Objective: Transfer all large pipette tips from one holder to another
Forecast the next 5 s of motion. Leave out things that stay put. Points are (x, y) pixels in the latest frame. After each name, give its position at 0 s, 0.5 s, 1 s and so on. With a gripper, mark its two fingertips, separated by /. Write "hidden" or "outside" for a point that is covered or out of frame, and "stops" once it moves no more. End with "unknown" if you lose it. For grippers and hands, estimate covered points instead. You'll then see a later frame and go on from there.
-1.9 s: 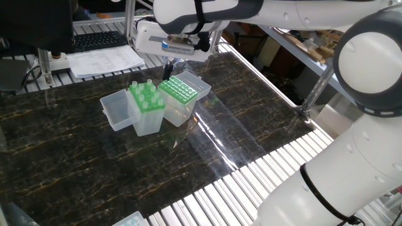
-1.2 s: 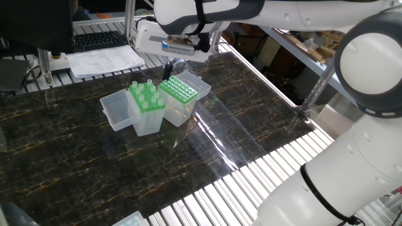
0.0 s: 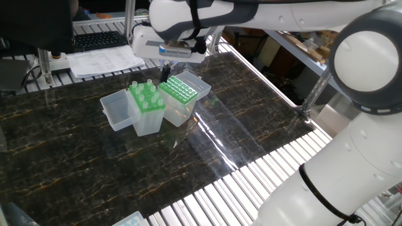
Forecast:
gripper: (163, 81)/(163, 81) (161, 86)/(161, 86) (159, 90)/(159, 90) (158, 92)/(158, 92) (158, 93)/(158, 93) (158, 93)/(158, 93) (158, 93)/(158, 93) (171, 92)/(148, 96) (172, 99)/(149, 103) stops

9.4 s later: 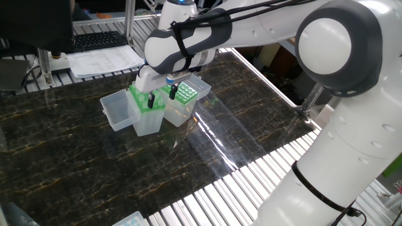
large clear pipette tip: (160, 114) (160, 114) (160, 114) (160, 114) (162, 110) (163, 107) (164, 102) (166, 96) (167, 89) (168, 82) (173, 75)
gripper: (170, 100)/(151, 108) (170, 100)/(151, 108) (170, 100)/(151, 108) (166, 101)/(155, 106) (164, 100)/(162, 101) (167, 95)/(165, 96) (167, 90)/(165, 91) (170, 83)/(168, 83) (170, 76)/(168, 76) (171, 67)/(169, 67) (172, 62)/(170, 62)

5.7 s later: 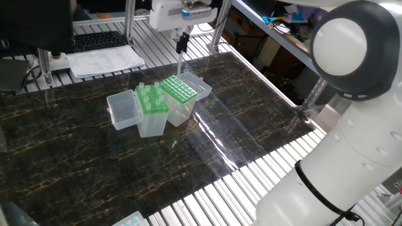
large clear pipette tip: (180, 66) (181, 66) (182, 66) (184, 65) (190, 62) (193, 60) (194, 63) (197, 68) (197, 71) stops
gripper: (183, 52)/(181, 53) (184, 53)/(182, 53) (184, 53)/(182, 53) (188, 51)/(186, 51) (195, 48)/(193, 48) (197, 47)/(195, 47) (199, 51)/(197, 51) (200, 56)/(198, 56) (201, 59)/(200, 59) stops

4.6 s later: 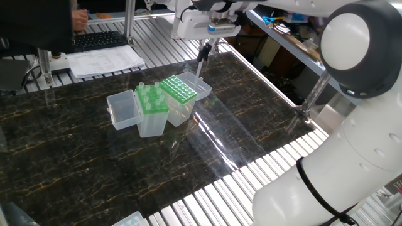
large clear pipette tip: (199, 73) (199, 73) (199, 74) (199, 76) (198, 79) (197, 81) (197, 82) (194, 91) (190, 105) stops
gripper: (202, 61)/(200, 61) (203, 61)/(201, 61) (203, 62)/(202, 62) (203, 65)/(201, 65) (202, 68)/(201, 68) (201, 71)/(199, 71) (200, 71)/(199, 72) (200, 71)/(199, 72) (200, 71)/(199, 72) (210, 71)/(189, 73) (208, 73)/(185, 73)

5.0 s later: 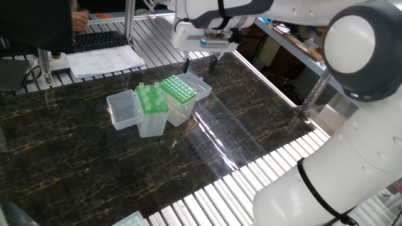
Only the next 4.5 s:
gripper: (208, 73)/(185, 73) (204, 76)/(180, 75) (199, 83)/(174, 79) (194, 89)/(169, 83) (189, 92)/(164, 85) (182, 94)/(158, 86) (177, 97)/(154, 88) stops

